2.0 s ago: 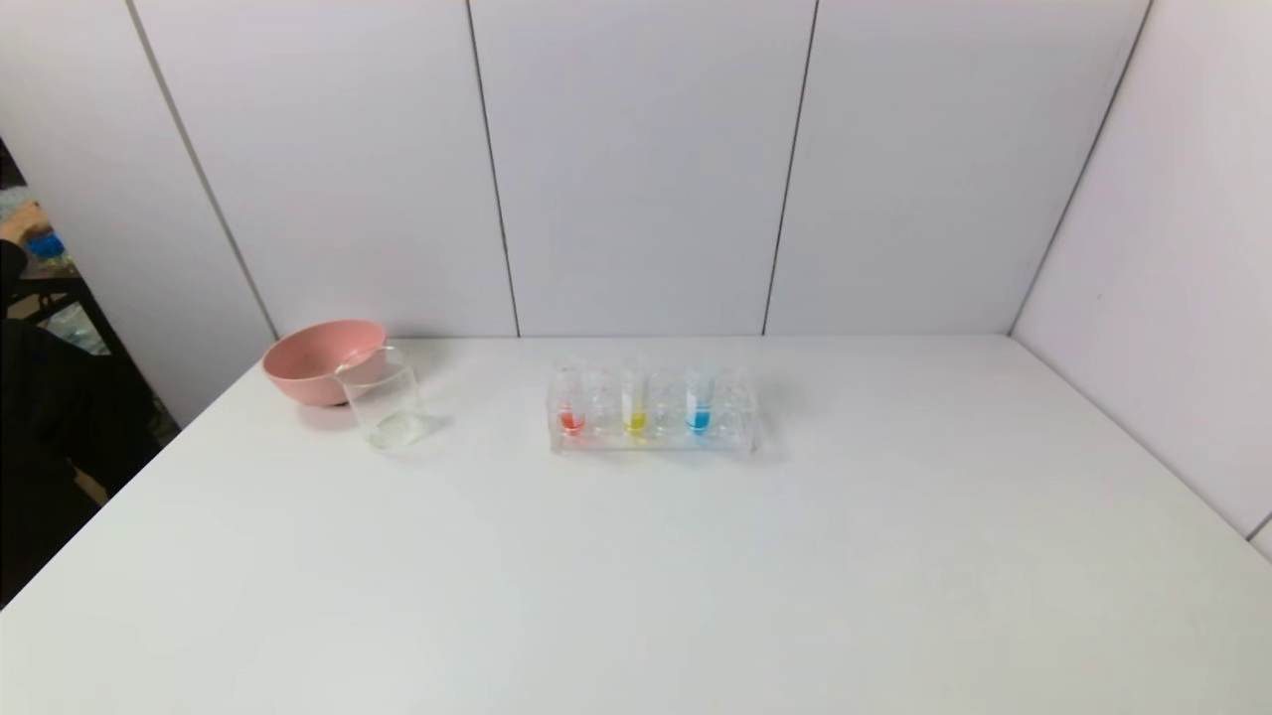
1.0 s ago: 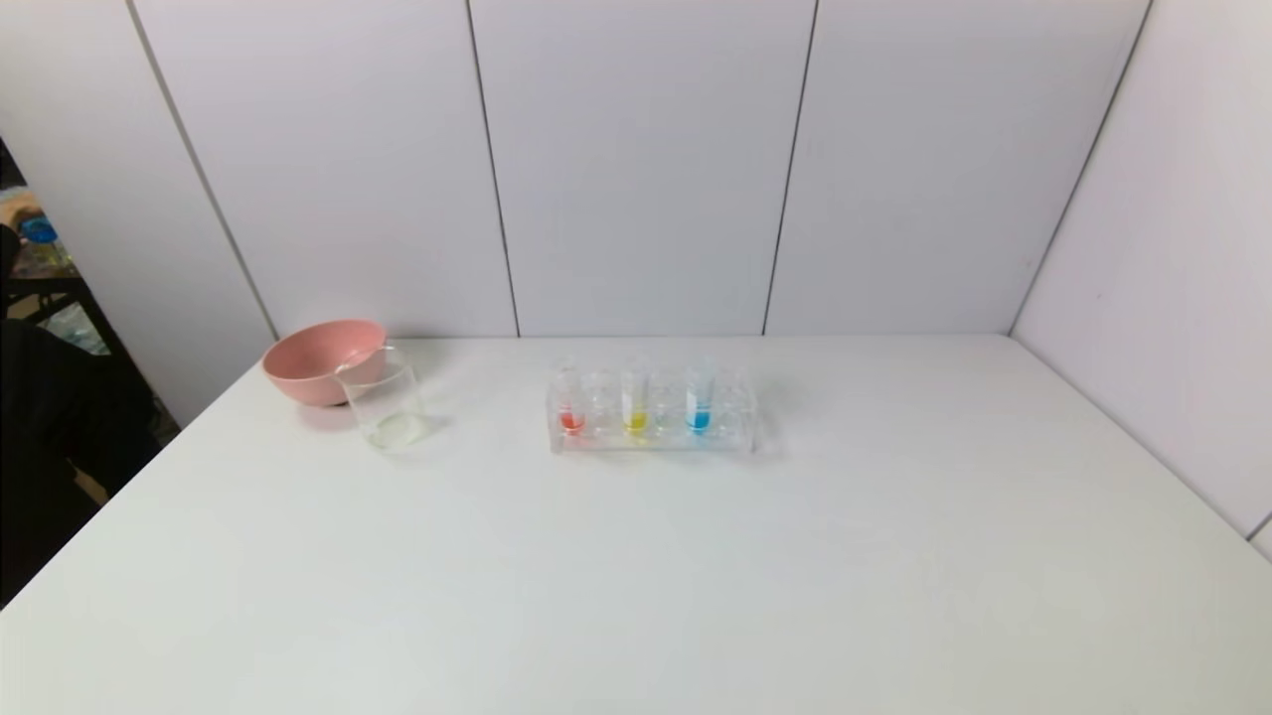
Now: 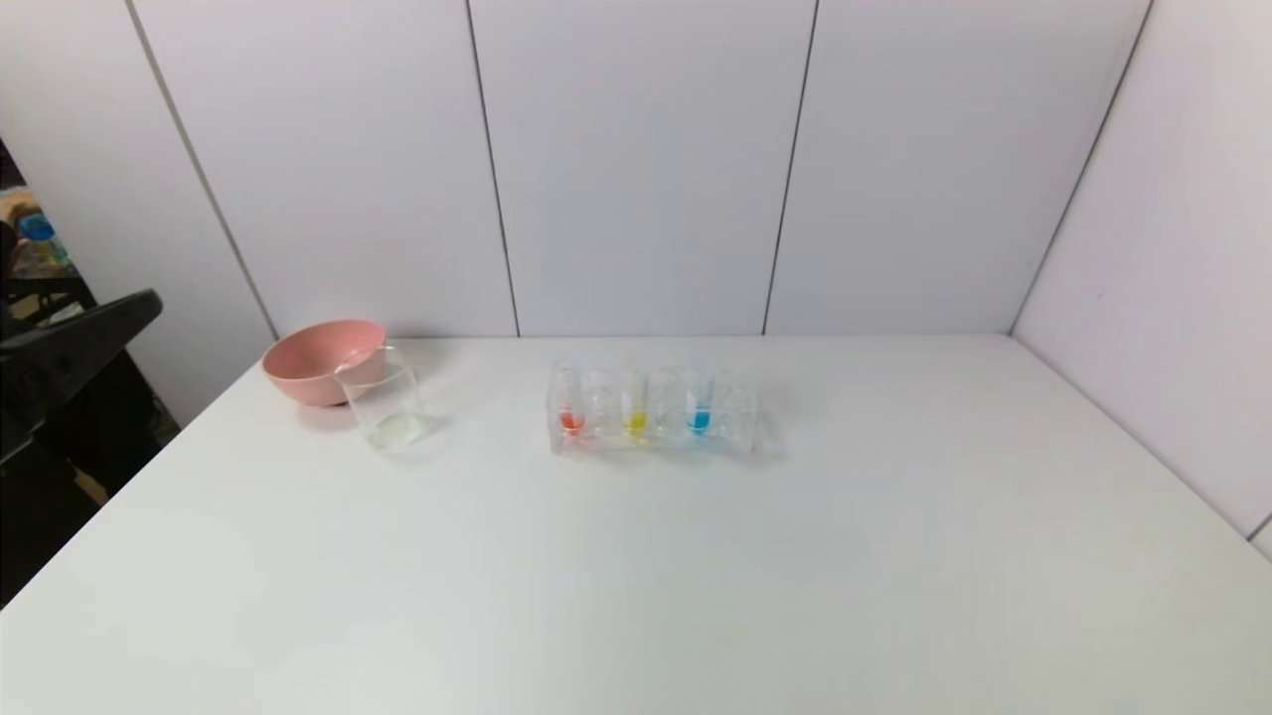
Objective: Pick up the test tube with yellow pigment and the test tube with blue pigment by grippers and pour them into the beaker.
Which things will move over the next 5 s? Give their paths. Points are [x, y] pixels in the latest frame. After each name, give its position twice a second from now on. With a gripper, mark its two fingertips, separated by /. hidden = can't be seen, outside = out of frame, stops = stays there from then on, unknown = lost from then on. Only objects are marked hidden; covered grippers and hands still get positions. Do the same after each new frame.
robot's left gripper: outside/[130, 303] [224, 247]/[344, 240] [380, 270]/[499, 261] [486, 340]/[601, 333] [560, 394]/[668, 394] [582, 405]/[681, 405] [590, 393]/[680, 393] [585, 377]/[671, 378] [584, 377]/[667, 378] stops

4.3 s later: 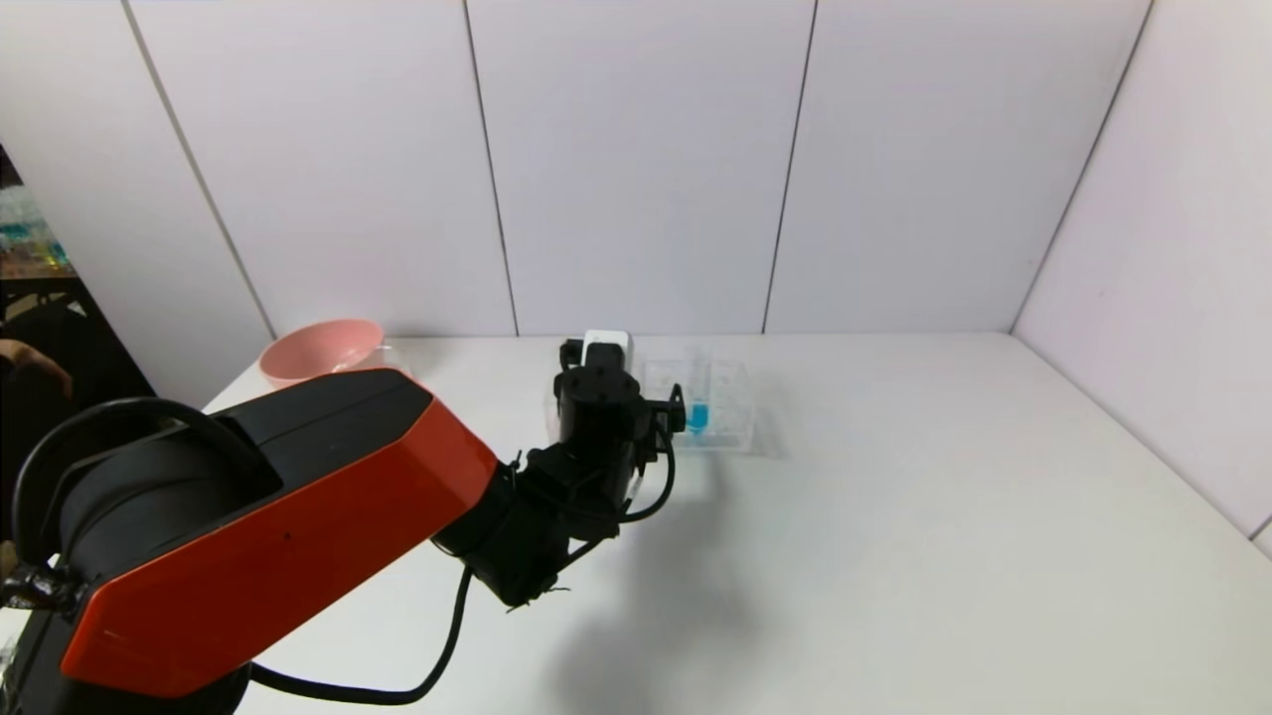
robot's left gripper: [583, 377]/[666, 378] [582, 371]/[664, 372] [587, 365]/[669, 365] [591, 359]/[670, 358] [596, 362]/[671, 361] [598, 366]/[669, 366] [620, 371]/[642, 371] [621, 374]/[642, 374] [620, 372]/[642, 372] [618, 366]/[641, 366] [619, 352]/[643, 352]

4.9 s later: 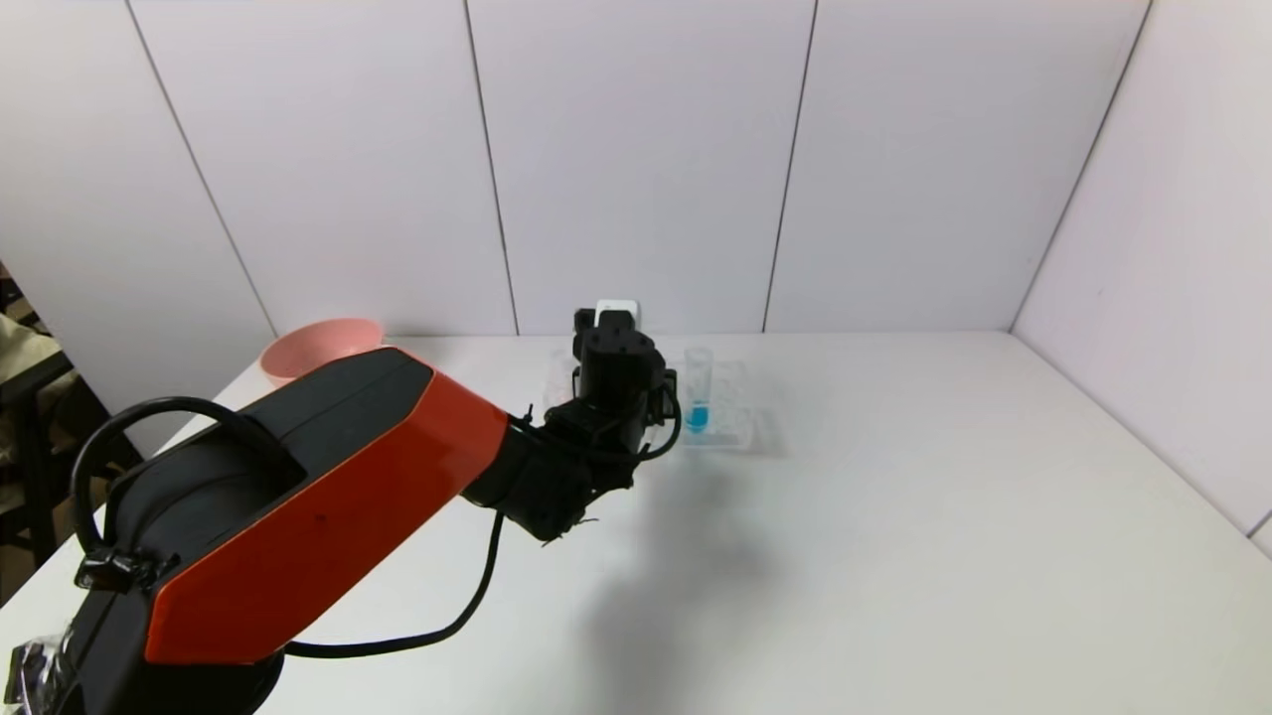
test tube with yellow pigment: hidden hidden hidden hidden [517, 282] [455, 277] [371, 271] [294, 273] [230, 280] stops
robot's left gripper: [619, 354]/[642, 354] [621, 338]/[644, 338] [623, 317]/[648, 317] [618, 292]/[645, 291] [557, 254]/[586, 252] [439, 230]/[469, 226] [350, 227]/[380, 222] [281, 241]/[311, 235] [218, 251]/[248, 246] stops

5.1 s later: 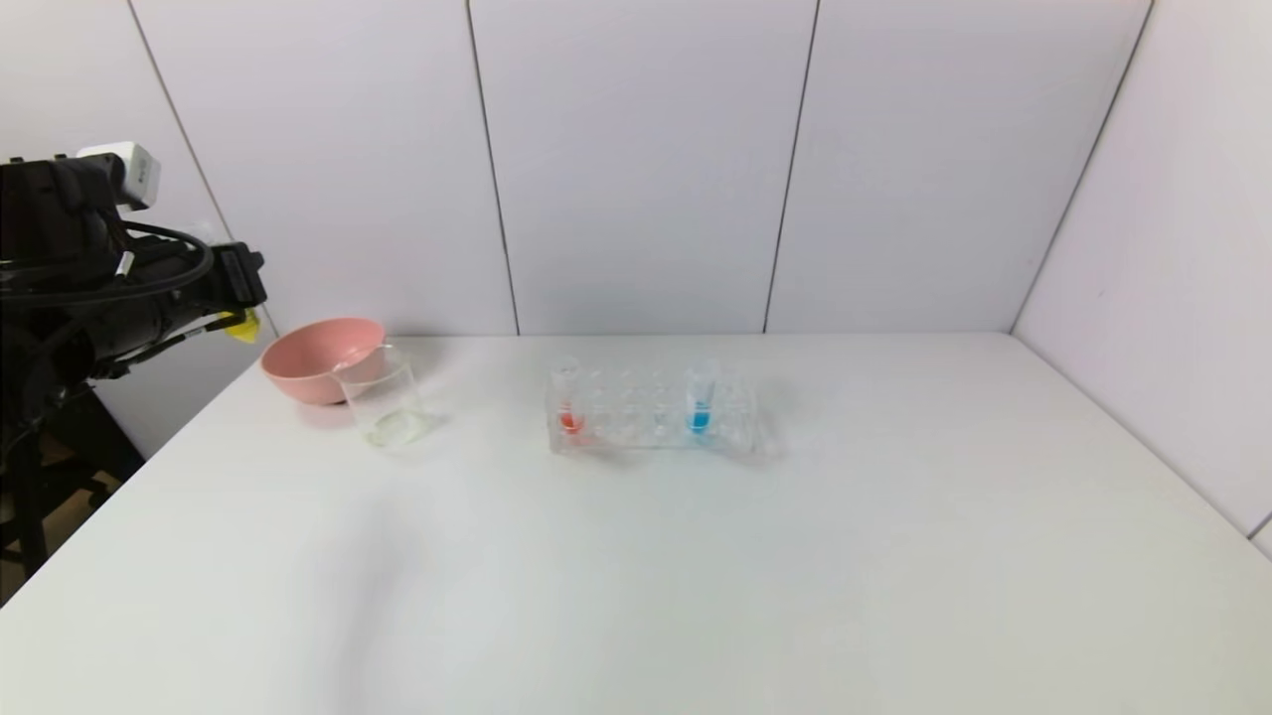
test tube with yellow pigment: [225, 286] [236, 288] [233, 303] [231, 296] [223, 304] [215, 316] [219, 319] [226, 324] [237, 332] [244, 337] [250, 338]
robot's left gripper: [215, 255]/[245, 250] [229, 253]/[258, 249] [237, 277]/[265, 277] [243, 265]/[268, 270] [242, 272]/[262, 284] [242, 293]/[256, 311] [249, 295]/[258, 317] [264, 302]/[268, 325] [279, 322]/[280, 345] stops

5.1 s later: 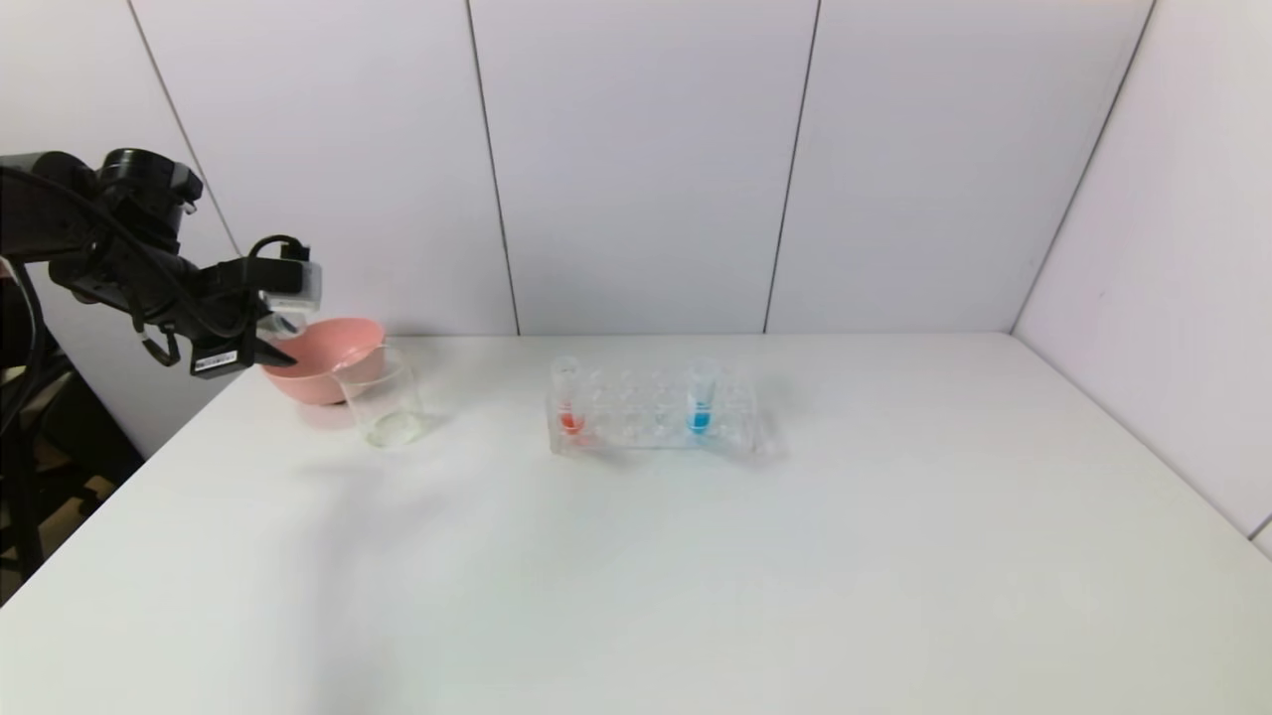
test tube with yellow pigment: [250, 338] [250, 339] [249, 340] [249, 343] [251, 348] [254, 353] [261, 358] [264, 360] stops

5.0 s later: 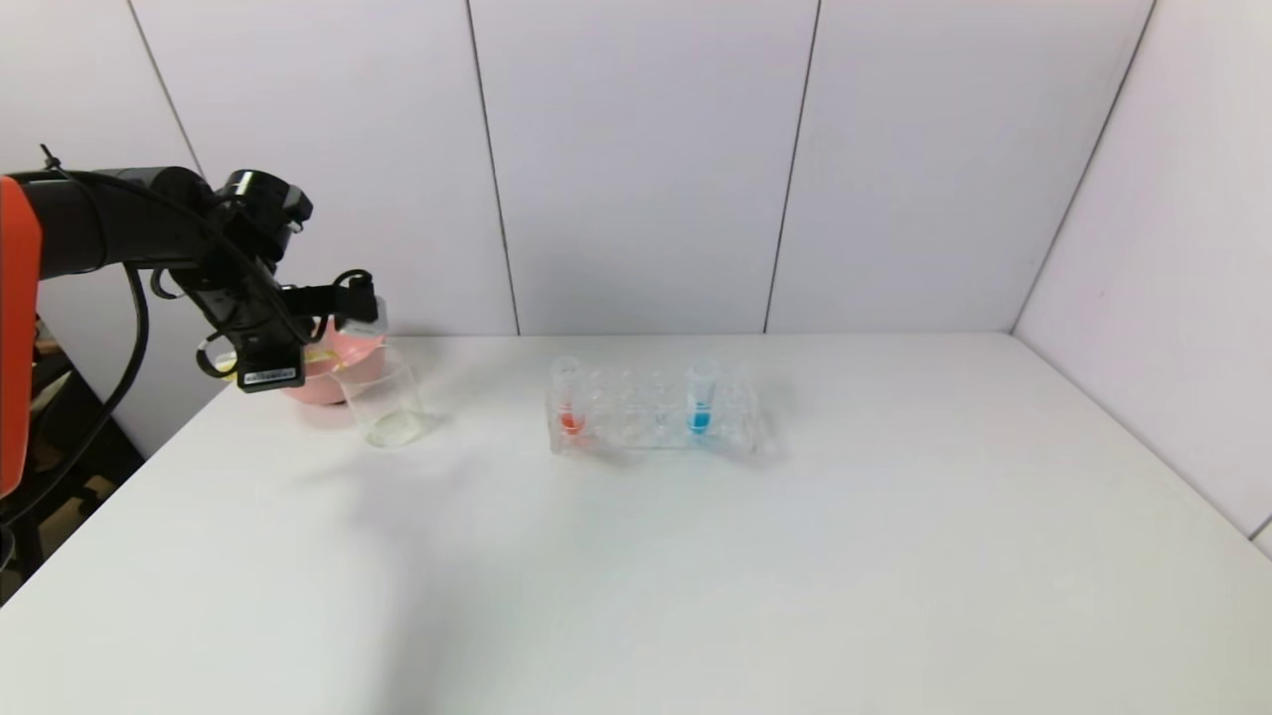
test tube with yellow pigment: [274, 360] [278, 360] [280, 357] [279, 355] [278, 355] [278, 355] [278, 351] [286, 322] [286, 294] [279, 271] [277, 262]
robot's left gripper: [294, 346]/[296, 368] [297, 345]/[298, 367] [298, 343]/[299, 366] [296, 345]/[297, 367] [293, 344]/[294, 367] [293, 344]/[294, 367] [293, 344]/[294, 367] [293, 312]/[302, 333] [328, 269]/[349, 275] [291, 212]/[314, 212] [284, 240]/[305, 239]

